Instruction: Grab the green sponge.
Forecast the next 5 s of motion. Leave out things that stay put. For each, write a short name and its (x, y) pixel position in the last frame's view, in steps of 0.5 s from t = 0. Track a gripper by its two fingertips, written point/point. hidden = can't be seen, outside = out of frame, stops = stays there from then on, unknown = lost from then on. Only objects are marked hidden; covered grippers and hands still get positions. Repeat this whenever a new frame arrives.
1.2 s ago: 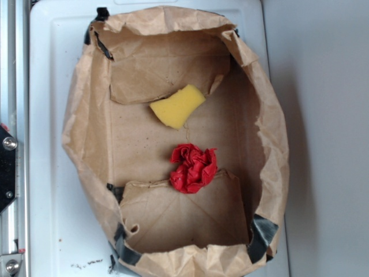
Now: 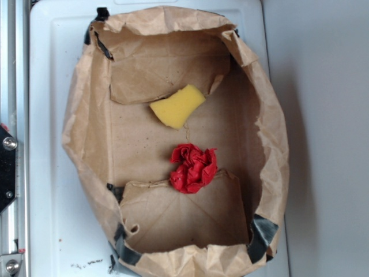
black robot gripper: outside outside outside (141, 195)/(126, 104) (155, 180)/(137, 88) (157, 171)/(139, 79) (151, 169)/(131, 78) (143, 167)/(122, 78) (138, 162)/(114, 79) (143, 157)/(117, 81) (149, 152)/(121, 84)

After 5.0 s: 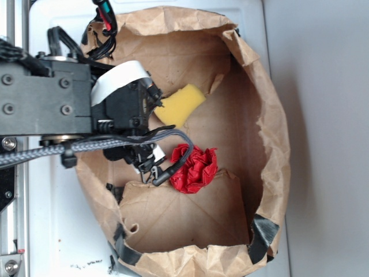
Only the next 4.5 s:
yellow sponge: (178, 106) hidden hidden hidden (178, 106) (178, 106) (177, 108) (171, 109) (157, 110) (113, 113)
black robot gripper: (149, 152)/(121, 84) (175, 150)/(149, 86) (201, 148)/(176, 88) (213, 141)/(188, 85) (212, 130)/(185, 78) (206, 121)/(178, 72) (202, 116)/(181, 81) (191, 111)/(178, 91) (180, 113)/(168, 93) (138, 118)/(125, 95)

